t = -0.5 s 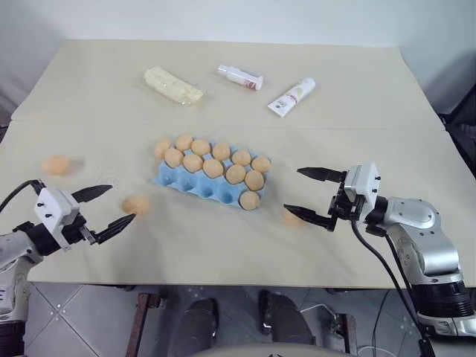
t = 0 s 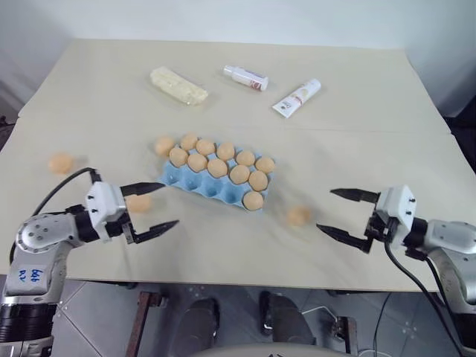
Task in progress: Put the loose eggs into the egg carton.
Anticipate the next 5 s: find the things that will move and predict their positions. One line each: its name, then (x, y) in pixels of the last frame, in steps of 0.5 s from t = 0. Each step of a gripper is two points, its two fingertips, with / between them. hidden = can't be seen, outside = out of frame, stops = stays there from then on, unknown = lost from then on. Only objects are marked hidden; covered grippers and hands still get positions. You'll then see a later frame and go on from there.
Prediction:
brown egg: (298, 216) (294, 213) (289, 210) (235, 189) (221, 194) (220, 195) (224, 195) stops
brown egg: (138, 202) (134, 203) (131, 204) (130, 206) (125, 209) (125, 211) (129, 208) (128, 207) (149, 203) (184, 196) (202, 189)
brown egg: (164, 147) (156, 147) (147, 147) (152, 148) (150, 150) (148, 152) (154, 150) stops
brown egg: (62, 163) (57, 166) (53, 169) (50, 170) (44, 174) (43, 175) (49, 171) stops
left gripper: (166, 184)/(179, 221) (166, 192)/(179, 228) (166, 199)/(178, 234) (146, 196)/(164, 228) (135, 196)/(156, 225) (101, 207)/(130, 230) (93, 210)/(126, 226) (118, 194)/(148, 209) (150, 184)/(171, 200) (187, 173)/(205, 197) (193, 165)/(212, 193)
right gripper: (329, 191)/(316, 225) (308, 195)/(299, 221) (287, 199)/(282, 217) (233, 178)/(226, 198) (227, 172)/(219, 206) (271, 186)/(266, 223) (275, 187)/(270, 224) (271, 188)/(266, 225) (272, 186)/(265, 224) stops

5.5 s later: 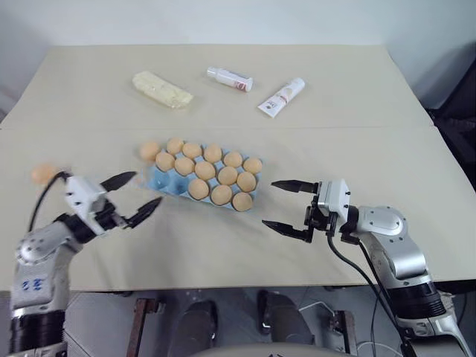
brown egg: (150, 152) (156, 149) (154, 148) (152, 147) (148, 146) (164, 165) (172, 175) (178, 183) (179, 182) (177, 184) (176, 185)
brown egg: (44, 173) (53, 167) (52, 169) (49, 170) (50, 170) (51, 170) (47, 172) (45, 173) (47, 172) (42, 175) (42, 172)
left gripper: (137, 173)/(163, 197) (97, 160)/(130, 174) (122, 141)/(152, 150) (140, 135)/(166, 144) (139, 136)/(164, 146) (138, 158)/(164, 171) (98, 173)/(130, 185) (49, 196)/(89, 203) (0, 196)/(37, 192) (0, 145)/(44, 150) (24, 161)/(54, 161)
right gripper: (271, 184)/(262, 221) (268, 177)/(257, 214) (271, 171)/(257, 207) (274, 169)/(258, 204) (273, 169)/(258, 203) (271, 169)/(257, 203) (267, 169)/(253, 204) (261, 170)/(248, 206) (257, 170)/(245, 207) (254, 167)/(242, 204) (256, 167)/(243, 203)

